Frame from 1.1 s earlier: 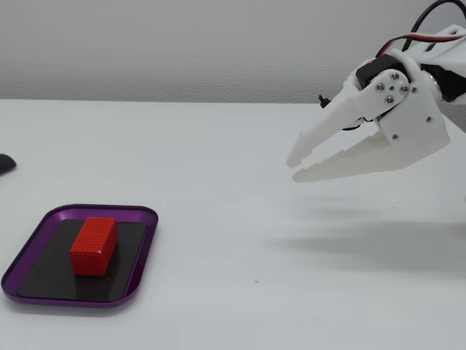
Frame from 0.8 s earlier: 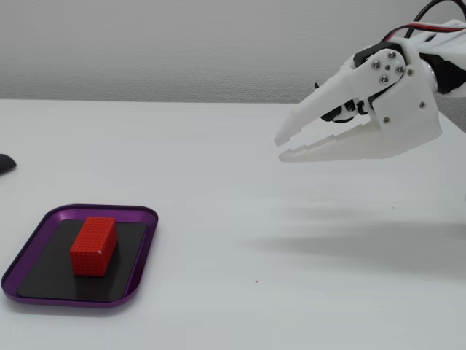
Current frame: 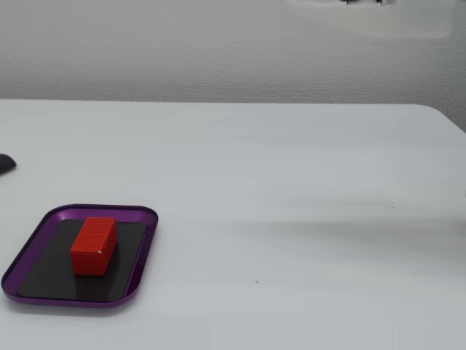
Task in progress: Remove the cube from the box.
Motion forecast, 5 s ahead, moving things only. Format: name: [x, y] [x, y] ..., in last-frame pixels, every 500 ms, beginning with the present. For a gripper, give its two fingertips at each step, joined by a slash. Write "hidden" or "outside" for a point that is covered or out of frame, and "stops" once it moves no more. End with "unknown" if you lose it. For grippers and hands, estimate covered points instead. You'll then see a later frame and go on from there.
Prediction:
red block: [94, 246] [94, 246] [94, 246] [94, 246] [92, 246] [90, 246] [105, 123] [129, 13] [248, 139] [269, 258] [170, 289]
white gripper: outside [181, 130]/[221, 160] [49, 167]/[125, 203] [56, 212]/[129, 240] [59, 221]/[120, 244] [68, 240]/[111, 254] [90, 116]/[121, 139] [118, 6]/[139, 37] [224, 129]/[252, 159] [275, 233]/[309, 251] [260, 224]/[293, 249]

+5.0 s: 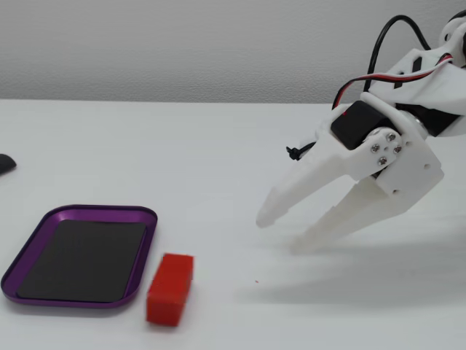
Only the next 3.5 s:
red block: [170, 289] [141, 307] stops
white gripper: [260, 224]/[293, 249] [248, 114]/[275, 149] [274, 130]/[291, 162] [280, 137]/[291, 161] [286, 144]/[292, 161] stops

